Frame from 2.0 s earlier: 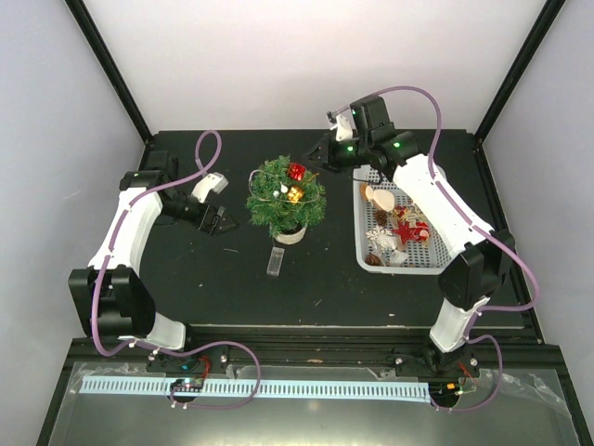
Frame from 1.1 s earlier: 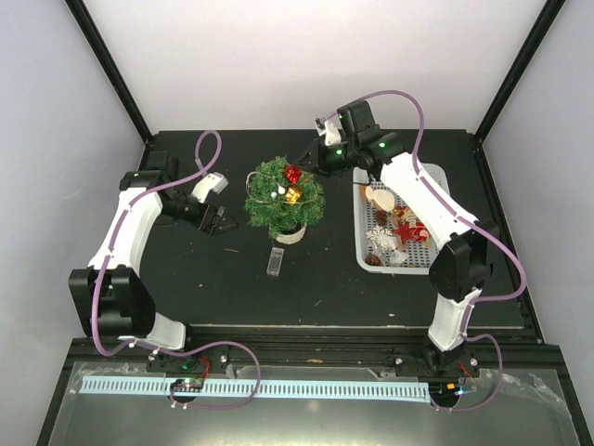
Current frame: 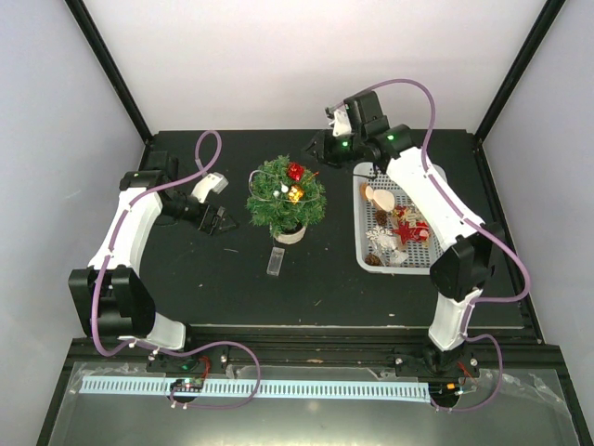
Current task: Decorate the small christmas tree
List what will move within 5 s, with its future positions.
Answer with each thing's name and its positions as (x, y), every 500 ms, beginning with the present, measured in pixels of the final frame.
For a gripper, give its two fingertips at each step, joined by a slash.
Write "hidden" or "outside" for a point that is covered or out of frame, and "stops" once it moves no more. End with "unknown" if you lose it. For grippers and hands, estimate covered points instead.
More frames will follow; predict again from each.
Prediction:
red star tree topper: (404, 231) (404, 231) (404, 231) (404, 231) (404, 232) (406, 233) (407, 233) (409, 234) (411, 232) (410, 221) (392, 184)
robot's left gripper: (219, 215)/(238, 226) (210, 212)/(230, 222) (209, 215)/(228, 225) (205, 214)/(225, 223) (206, 214)/(225, 224) (206, 215)/(225, 224) (207, 214)/(226, 223) (207, 214)/(225, 223) (207, 214)/(226, 223) (208, 214)/(226, 223) (184, 189)/(207, 201)
robot's right gripper: (304, 154)/(313, 157) (372, 205)/(395, 213) (382, 227)/(415, 231) (389, 231)/(411, 233) (396, 234)/(403, 234) (385, 234)/(414, 236) (387, 231)/(410, 232) (397, 235)/(405, 235) (406, 232)/(406, 232) (413, 227)/(413, 227) (417, 204)/(417, 204)

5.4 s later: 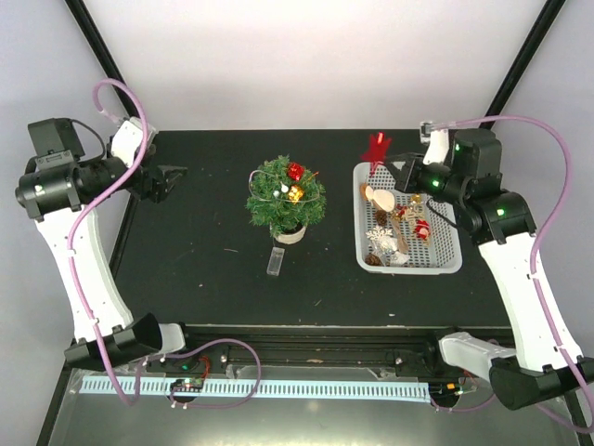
red star tree topper: (376, 151) (314, 157) (251, 164) (232, 124) (214, 102) (215, 119) (216, 121) (215, 119) (227, 130) (268, 149) (280, 155)
robot's left gripper: (155, 149)/(186, 172) (180, 164)/(203, 195) (164, 142)/(191, 185) (158, 102)/(170, 141) (184, 90)/(187, 120) (210, 108)/(210, 120) (211, 116)/(211, 116) (200, 102)/(200, 102) (222, 134)/(222, 134) (262, 156)/(263, 156) (275, 162)/(275, 162)
robot's right gripper: (385, 162)/(385, 162) (320, 175)/(320, 175) (274, 169)/(274, 169) (253, 127)/(253, 127) (236, 103)/(236, 103) (235, 122)/(235, 122) (239, 127)/(239, 127) (262, 121)/(262, 139) (308, 124)/(312, 135) (318, 164)/(328, 170) (334, 186)/(346, 189)

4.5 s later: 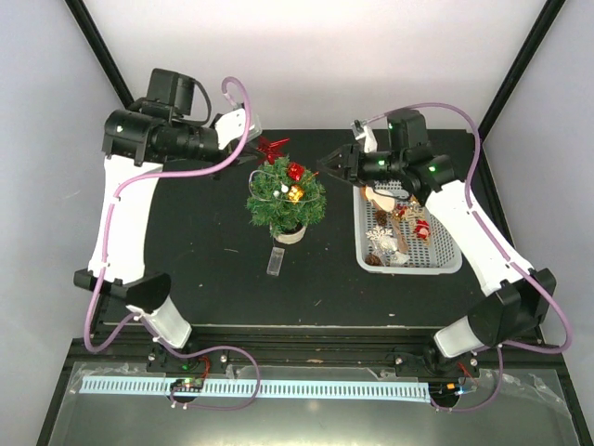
red star tree topper: (270, 150) (281, 155) (283, 154) (285, 156) (287, 159) (289, 162) (286, 159) (286, 160) (289, 164) hidden hidden
robot's left gripper: (264, 156)/(264, 156) (276, 162)/(276, 162) (277, 160)/(277, 160) (280, 158)/(280, 158) (282, 164)/(282, 164) (282, 167)/(282, 168) (277, 160)/(277, 160) (281, 167)/(281, 167) (281, 170)/(281, 170) stops
robot's right gripper: (319, 165)/(329, 171) (335, 186)/(347, 190) (337, 197)/(350, 201) (338, 201)/(351, 205) (340, 205)/(353, 209) stops

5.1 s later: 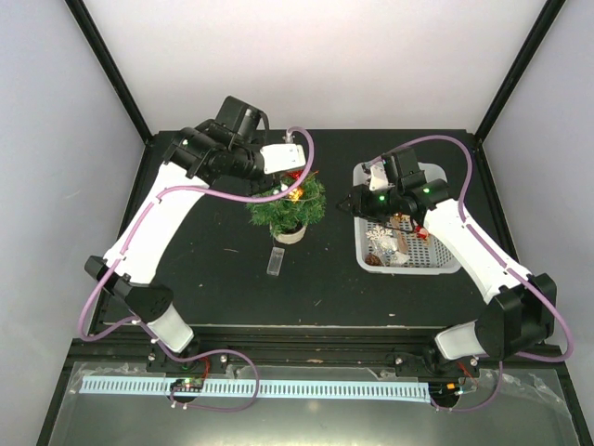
robot's left gripper: (282, 173)/(282, 174) (278, 167)/(278, 167) (278, 163)/(278, 163) (278, 164)/(278, 164) (276, 164)/(276, 164) (275, 164)/(275, 164) (273, 163)/(273, 163) (271, 163)/(271, 163) (267, 161)/(267, 161) (262, 158)/(262, 158) (259, 166)/(259, 166)

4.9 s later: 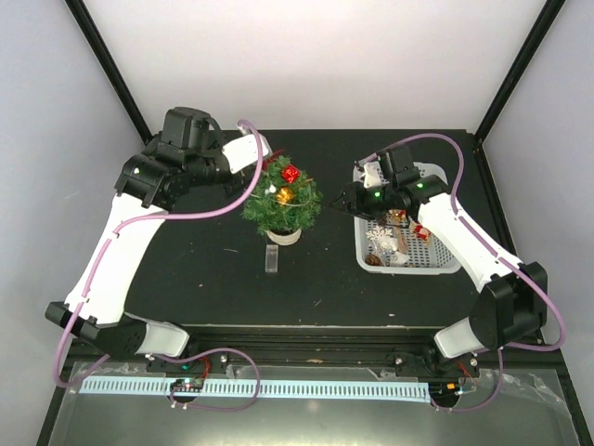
red star tree topper: (267, 161) (266, 174) hidden hidden hidden hidden hidden hidden hidden hidden hidden
robot's left gripper: (258, 165)/(259, 165) (259, 178)/(259, 178) (269, 175)/(269, 175) (273, 174)/(273, 175) (272, 179)/(272, 179) (273, 179)/(273, 179) (271, 180)/(271, 180) (271, 180)/(272, 180) (272, 179)/(272, 180) (271, 175)/(271, 175) (268, 173)/(268, 173)

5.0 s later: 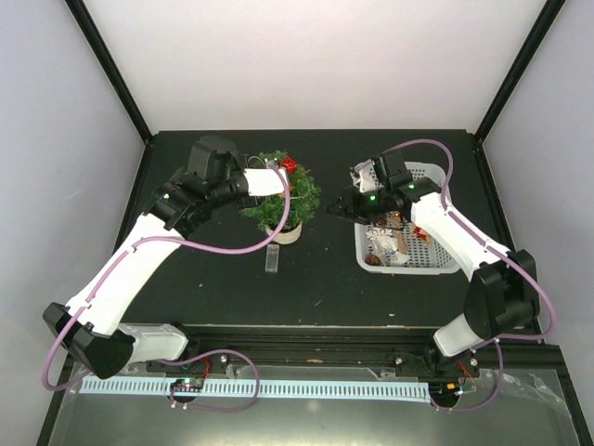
red star tree topper: hidden hidden hidden (270, 166) (275, 170) (274, 172) (272, 174) (267, 171) hidden hidden (241, 160)
robot's left gripper: (268, 173)/(268, 173) (270, 178)/(270, 178) (267, 179)/(267, 179) (263, 170)/(263, 171) (267, 175)/(267, 175) (266, 176)/(266, 176) (267, 175)/(268, 177) (264, 173)/(268, 182) (264, 177)/(265, 178) (256, 167)/(257, 169) (239, 162)/(240, 163)
robot's right gripper: (328, 211)/(339, 215) (328, 211)/(339, 215) (327, 210)/(338, 214) (327, 210)/(338, 214) (327, 210)/(338, 215) (327, 210)/(338, 215) (326, 210)/(337, 215) (326, 211)/(337, 216) (326, 211)/(337, 216) (326, 211)/(337, 216) (324, 192)/(338, 193)

